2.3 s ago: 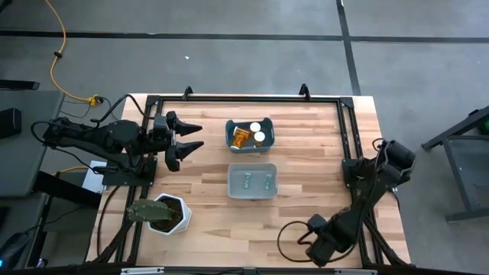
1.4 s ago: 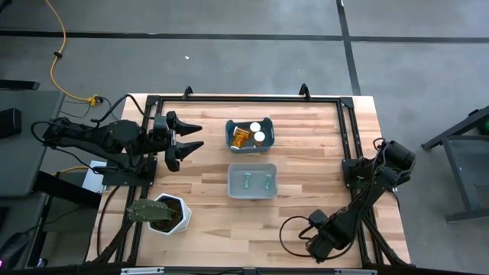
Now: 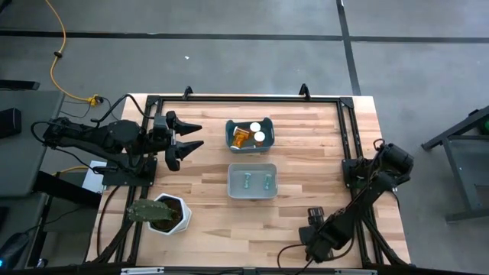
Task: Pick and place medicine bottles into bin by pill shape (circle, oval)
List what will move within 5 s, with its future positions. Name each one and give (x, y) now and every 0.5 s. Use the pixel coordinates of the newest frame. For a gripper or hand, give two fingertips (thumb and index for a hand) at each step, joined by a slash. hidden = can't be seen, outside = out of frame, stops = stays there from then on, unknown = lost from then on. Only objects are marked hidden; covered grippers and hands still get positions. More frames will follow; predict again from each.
amber pill bottle with white cap: hidden hidden hidden hidden hidden hidden (253, 134) (246, 135) (241, 138) stops
robot's right gripper: (314, 243)/(312, 229) (314, 241)/(314, 226) (314, 242)/(314, 227) (315, 239)/(315, 228) (315, 238)/(315, 226) (273, 190)/(275, 180) (250, 133)/(253, 122) (241, 131)/(246, 121) (237, 134)/(242, 127) stops

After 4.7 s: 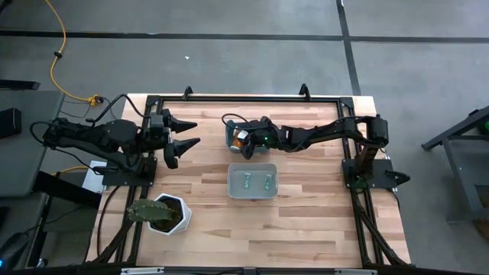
robot's left gripper: (197, 125)/(200, 138) (198, 126)/(200, 140) (198, 126)/(201, 140) (197, 122)/(201, 136) (198, 141)/(198, 145) (188, 142)/(188, 142) (193, 151)/(193, 151) stops
robot's right gripper: (238, 138)/(243, 131) (237, 137)/(244, 126) (259, 143)/(265, 131) (271, 144)/(275, 133) (272, 140)/(274, 135) (272, 142)/(272, 141) (280, 157)/(280, 157) (300, 148)/(300, 148) (314, 152)/(314, 152) (307, 159)/(307, 159) (307, 158)/(307, 158)

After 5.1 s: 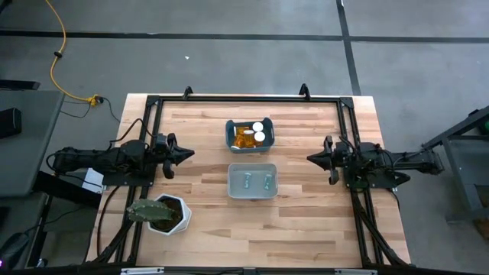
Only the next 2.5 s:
human hand: outside outside (3, 247)/(17, 249) (15, 234)/(28, 236) (13, 236)/(26, 239) (11, 239)/(24, 242)

